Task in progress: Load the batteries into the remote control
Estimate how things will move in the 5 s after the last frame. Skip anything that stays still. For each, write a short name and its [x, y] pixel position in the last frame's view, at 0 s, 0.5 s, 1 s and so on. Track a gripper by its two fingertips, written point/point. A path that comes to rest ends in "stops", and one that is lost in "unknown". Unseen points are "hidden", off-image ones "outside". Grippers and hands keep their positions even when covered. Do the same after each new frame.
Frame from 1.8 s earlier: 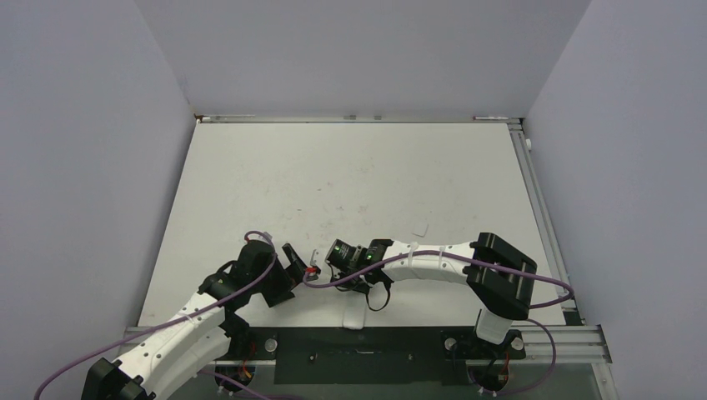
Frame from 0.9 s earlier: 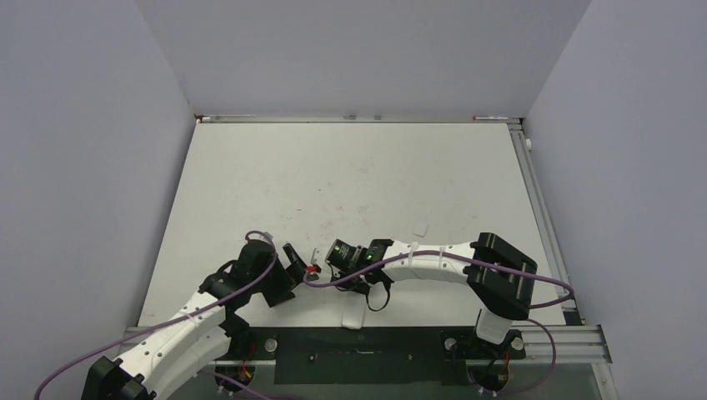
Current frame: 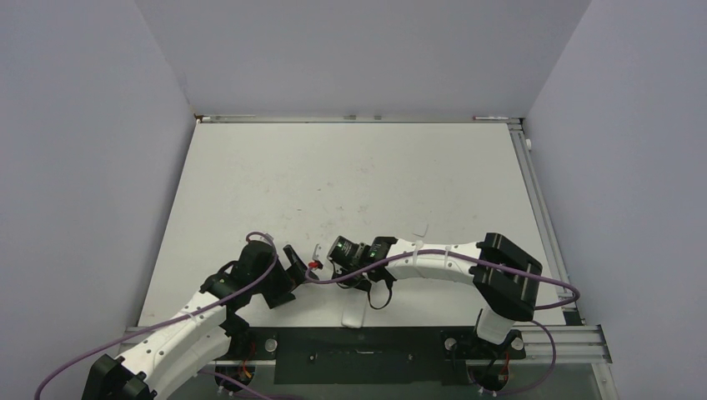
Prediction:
robot's left gripper: [294, 295]/[317, 277] [294, 295]/[317, 277] [298, 295]/[321, 277] [315, 295]/[334, 282] [333, 301]/[349, 292] [344, 306]/[356, 300] [351, 307]/[362, 302] [337, 288]/[347, 283] [336, 284]/[342, 281] [342, 283]/[346, 281] [344, 282]/[347, 281]
robot's right gripper: [361, 281]/[364, 269] [361, 281]/[364, 269] [358, 273]/[362, 260] [372, 259]/[381, 251] [384, 255]/[395, 250] [379, 261]/[390, 256] [376, 263]/[387, 258] [376, 260]/[387, 256] [375, 257]/[384, 253] [372, 260]/[381, 257] [368, 267]/[375, 264]

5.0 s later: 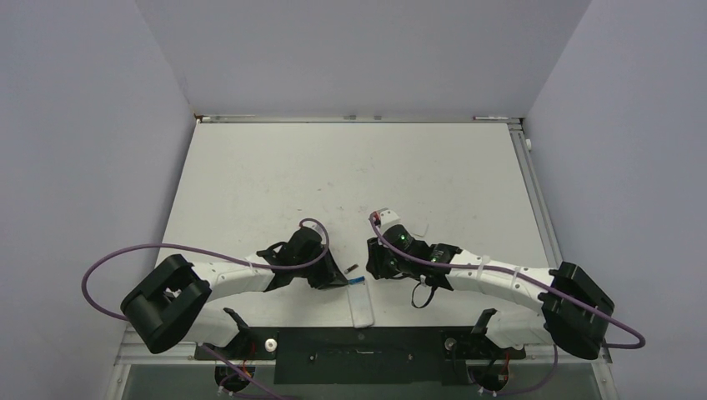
robot's right gripper: [368, 267]/[375, 264] [364, 274]/[370, 271] [362, 276]/[366, 274] [363, 278]/[366, 277] [362, 281]/[365, 280] [361, 281]/[364, 280] [360, 282]/[365, 279] [359, 276]/[365, 273] [359, 276]/[363, 274] [359, 278]/[362, 276] [357, 283]/[360, 281]

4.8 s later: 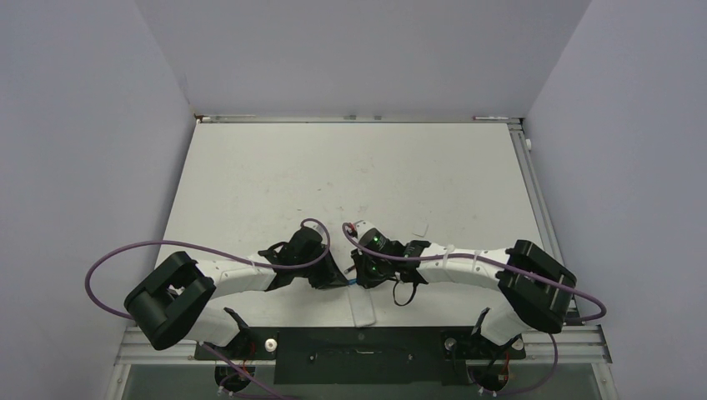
white remote control: [361, 303] [361, 303] [361, 303] [361, 303] [361, 303] [361, 303] [361, 303] [361, 301] [361, 257] [365, 218] [378, 216]
blue battery: [355, 282] [355, 282] [355, 283] [355, 284] hidden hidden hidden hidden [362, 201] hidden hidden
robot's left gripper: [346, 282]/[347, 281] [346, 282]/[347, 281] [346, 282]/[347, 281] [344, 281]/[349, 279] [329, 275]/[345, 268] [308, 274]/[331, 264] [301, 279]/[326, 268] [300, 279]/[324, 268] [294, 279]/[320, 269] stops
robot's right gripper: [358, 281]/[361, 280] [357, 282]/[360, 280] [355, 274]/[361, 270] [358, 277]/[368, 270] [353, 298]/[373, 285] [349, 309]/[372, 297] [346, 308]/[366, 298] [346, 308]/[366, 299] [344, 261]/[362, 258] [359, 215]/[357, 218] [394, 218]/[375, 215]

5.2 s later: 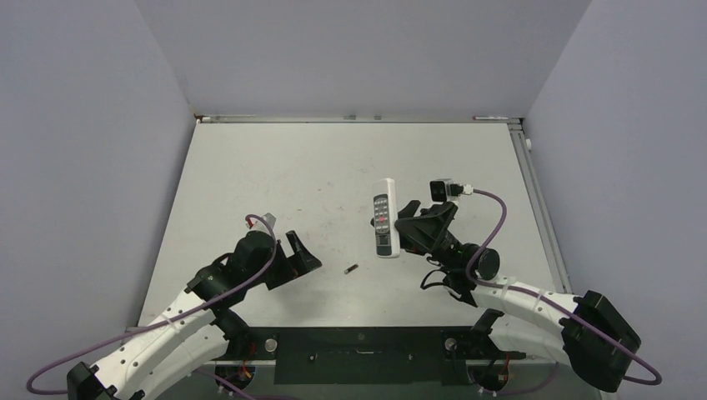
white remote control: [386, 218] [383, 222] [381, 225] hidden hidden [393, 285] stops
blue battery: hidden hidden [401, 180] [400, 166] [399, 157] [399, 149] [397, 151] [392, 160] [382, 170] [371, 181] hidden
robot's right gripper: [394, 221]/[375, 218] [385, 223]/[377, 215] [374, 256]/[393, 254] [382, 286]/[405, 281] [387, 178]/[405, 178] [404, 140]/[407, 140] [397, 142]/[400, 142] [400, 159]/[403, 159] [390, 182]/[397, 181] [370, 169]/[385, 167] [355, 190]/[368, 187]

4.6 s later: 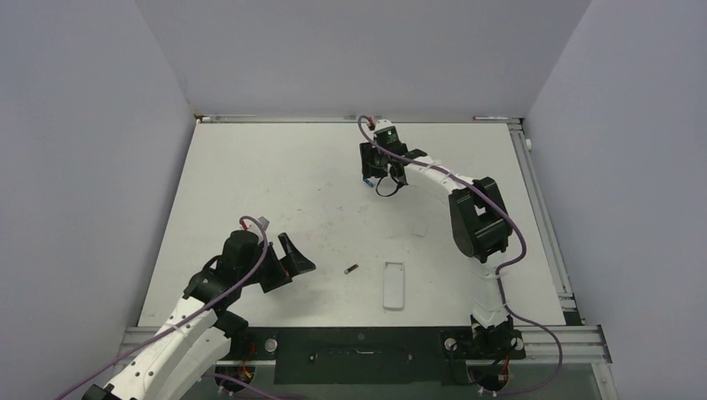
white remote control: [393, 285] [393, 285] [393, 285] [393, 285] [393, 285] [393, 285] [383, 286] [375, 285] [369, 284] stops
blue battery: [368, 183] hidden hidden hidden hidden hidden hidden hidden hidden hidden [415, 295]
robot's left gripper: [291, 278]/[314, 265] [290, 280]/[312, 267] [290, 280]/[312, 267] [289, 281]/[312, 268] [294, 282]/[316, 269] [301, 285]/[322, 272] [309, 285]/[330, 274] stops
robot's right gripper: [363, 173]/[378, 170] [357, 190]/[370, 186] [361, 189]/[366, 188] [382, 214]/[386, 213] [397, 237]/[401, 237] [404, 270]/[408, 270] [401, 289]/[405, 289] [381, 295]/[385, 294] [387, 299]/[398, 299] [385, 288]/[404, 285] [422, 284]/[425, 283]

